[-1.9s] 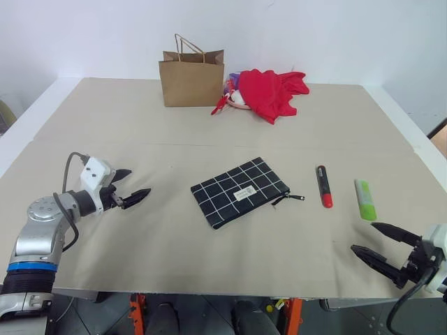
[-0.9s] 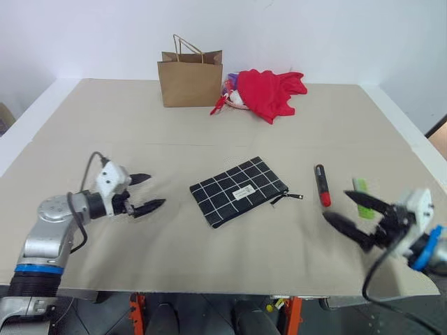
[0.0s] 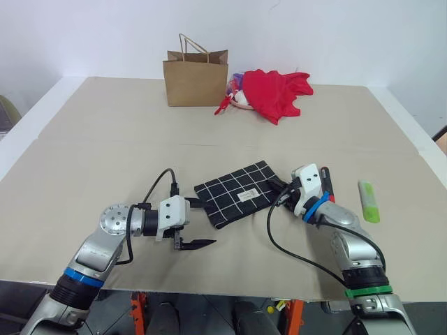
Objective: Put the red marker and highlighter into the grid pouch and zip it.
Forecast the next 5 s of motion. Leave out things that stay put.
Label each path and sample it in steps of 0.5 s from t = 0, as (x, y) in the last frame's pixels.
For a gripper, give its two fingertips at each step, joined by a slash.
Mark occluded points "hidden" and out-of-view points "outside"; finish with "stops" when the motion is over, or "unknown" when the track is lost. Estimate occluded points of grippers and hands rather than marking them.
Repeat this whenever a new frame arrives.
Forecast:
black grid pouch: (243, 194) (243, 195) (243, 196) (243, 196) (242, 196) (242, 189) (238, 183) (237, 184) (240, 187) (244, 190) (247, 188)
left gripper: (212, 206)/(217, 241) (219, 193)/(225, 228) (225, 192)/(229, 227) (231, 191)/(234, 226) (238, 192)/(239, 223) (244, 199)/(243, 209) (235, 192)/(234, 195) (227, 189)/(226, 192) (228, 192)/(227, 195) (230, 193)/(229, 196) (233, 193)/(232, 196)
right gripper: (270, 179)/(267, 181) (268, 178)/(265, 180) (268, 178)/(265, 180) (268, 178)/(265, 181) (268, 179)/(265, 181) (268, 176)/(262, 180) (286, 179)/(270, 194) (293, 180)/(276, 198) (281, 182)/(275, 188) (260, 189)/(258, 192) (243, 187)/(241, 190)

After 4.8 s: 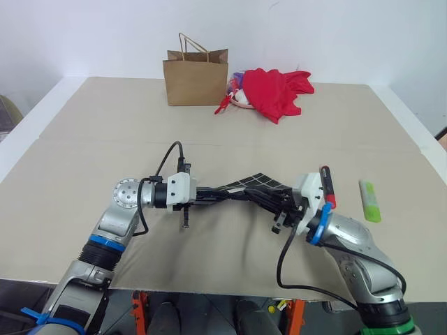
black grid pouch: (246, 189) (248, 187) (251, 184) (254, 181) (254, 181) (248, 185) (246, 189) (248, 191) (249, 195) (253, 197) (257, 196)
red and black marker: (325, 186) (325, 186) (325, 186) (325, 186) (325, 186) (326, 186) (326, 186) (315, 185) (307, 194) (302, 209) (278, 207)
left gripper: (232, 193)/(231, 196) (235, 192)/(234, 195) (237, 189)/(237, 192) (240, 185)/(240, 188) (240, 185)/(240, 187) (235, 190)/(234, 192) (232, 194)/(231, 197) (232, 195)/(232, 198) (232, 199)/(232, 202) (236, 200)/(236, 203) (242, 202)/(242, 205)
right gripper: (247, 188)/(244, 191) (237, 186)/(235, 189) (229, 181)/(227, 184) (222, 175)/(220, 178) (240, 171)/(231, 180) (301, 176)/(280, 186) (333, 191)/(315, 191) (324, 190)/(316, 196) (321, 194)/(314, 207) (314, 206)/(310, 220) (288, 200)/(284, 216)

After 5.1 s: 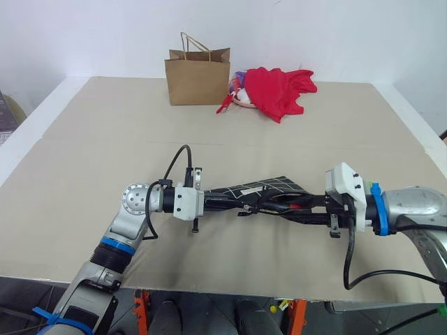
green highlighter: (368, 201) (370, 202) (373, 203) (370, 202) (336, 193) (316, 200) (314, 210) (316, 211) (316, 214) (303, 208) (282, 205)
right gripper: (283, 199)/(279, 215) (325, 202)/(311, 210) (367, 205)/(343, 205) (377, 204)/(358, 204) (345, 193)/(335, 204) (328, 196)/(323, 214) (324, 205)/(321, 222) (326, 206)/(323, 223) (326, 208)/(324, 225) (315, 201)/(312, 218) (293, 198)/(289, 214)

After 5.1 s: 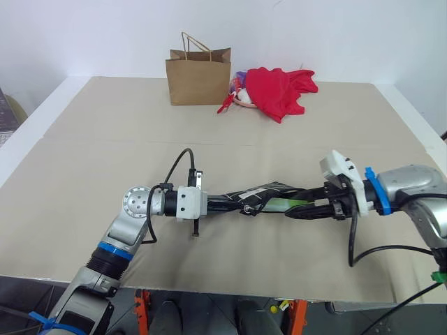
green highlighter: (278, 205) (269, 205) (260, 203) stops
right gripper: (288, 198)/(284, 214) (280, 203)/(284, 235) (265, 198)/(273, 241) (264, 198)/(269, 239) (265, 198)/(267, 236) (264, 201)/(265, 224) (262, 201)/(262, 218) (261, 199)/(261, 214) (260, 200)/(261, 217) (265, 204)/(265, 222) (267, 203)/(267, 221)

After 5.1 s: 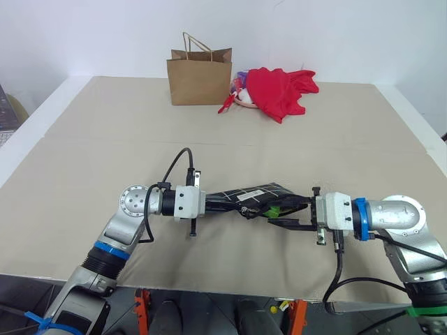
green highlighter: (263, 204) (263, 205) (264, 202) (266, 201) (260, 203) (257, 203) (253, 202) (264, 200) (254, 200) stops
right gripper: (267, 203)/(267, 221) (267, 204)/(267, 222) (270, 199)/(270, 214) (274, 198)/(274, 213) (264, 201)/(264, 217) (261, 200)/(261, 216) (256, 198)/(256, 213) (272, 195)/(272, 211) (259, 193)/(258, 209) (265, 193)/(268, 235) (252, 192)/(254, 234)

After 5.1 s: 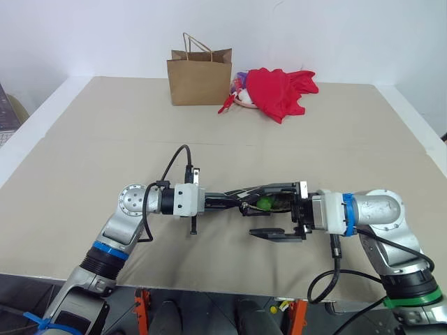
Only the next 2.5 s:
black grid pouch: (257, 199) (257, 200) (254, 198) (250, 197) (243, 196) (242, 200)
left gripper: (240, 201)/(240, 204) (240, 201)/(240, 204) (237, 201)/(236, 204) (232, 201)/(232, 204) (224, 200)/(224, 206) (220, 195)/(220, 217)
right gripper: (248, 192)/(249, 232) (247, 211)/(248, 216) (271, 208)/(272, 212) (292, 206)/(292, 210) (306, 202)/(305, 206) (310, 195)/(308, 201)

